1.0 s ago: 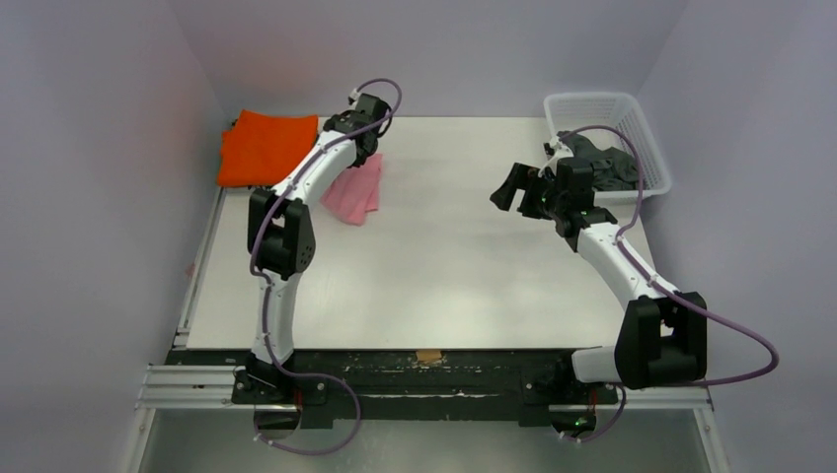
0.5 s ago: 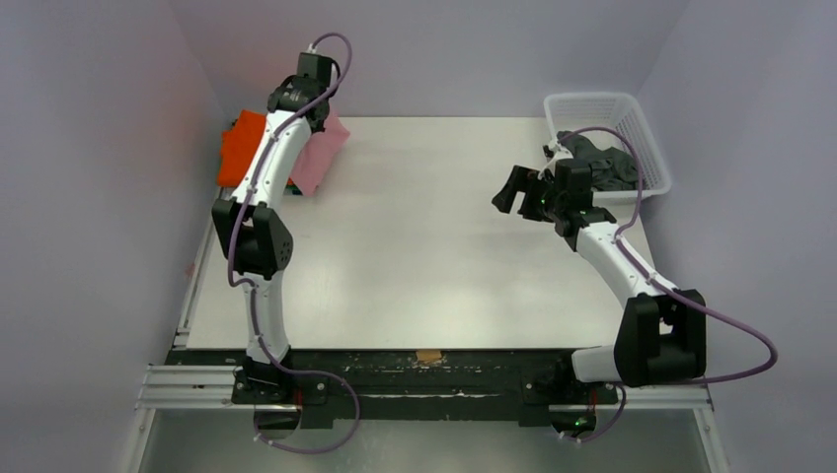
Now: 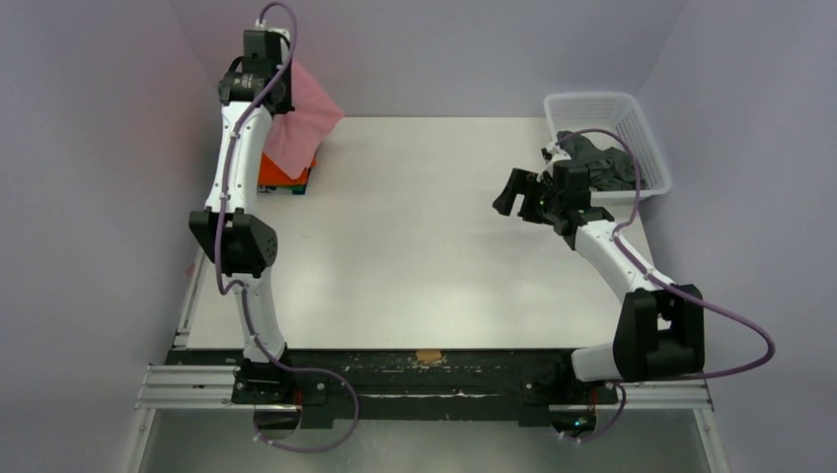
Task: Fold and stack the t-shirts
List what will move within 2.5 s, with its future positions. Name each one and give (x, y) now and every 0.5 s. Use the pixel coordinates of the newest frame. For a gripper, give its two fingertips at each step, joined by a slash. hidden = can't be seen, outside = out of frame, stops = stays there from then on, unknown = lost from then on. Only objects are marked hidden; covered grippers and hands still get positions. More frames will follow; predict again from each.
pink t-shirt: (299, 119) (290, 120) (283, 132) (277, 136) (271, 140) (268, 142)
robot's left gripper: (277, 106)/(277, 106) (269, 108)/(269, 108) (260, 120)/(260, 120) (223, 129)/(259, 122) (241, 153)/(275, 135) (312, 247)/(345, 237)
robot's right gripper: (495, 203)/(523, 209) (495, 204)/(523, 210) (496, 205)/(524, 211) (499, 207)/(528, 214) (512, 204)/(544, 212) (531, 229)/(564, 240)

